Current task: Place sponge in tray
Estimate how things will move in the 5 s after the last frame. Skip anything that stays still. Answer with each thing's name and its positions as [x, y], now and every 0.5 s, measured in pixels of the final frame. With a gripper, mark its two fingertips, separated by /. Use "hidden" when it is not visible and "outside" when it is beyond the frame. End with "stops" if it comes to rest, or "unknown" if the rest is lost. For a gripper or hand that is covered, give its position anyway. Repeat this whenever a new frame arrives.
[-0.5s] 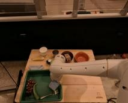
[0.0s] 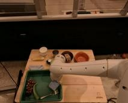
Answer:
blue sponge: [54, 85] [53, 84] [52, 84] [49, 83] [46, 83] [46, 82] [47, 80] stops
robot gripper: [52, 82]/[60, 84] [51, 81]/[59, 83] [50, 80]/[58, 82] [47, 80]/[55, 82] [44, 79]/[52, 81] [42, 78]/[53, 81] [40, 76]/[56, 80] [40, 74]/[58, 78] [41, 72]/[59, 77] stops

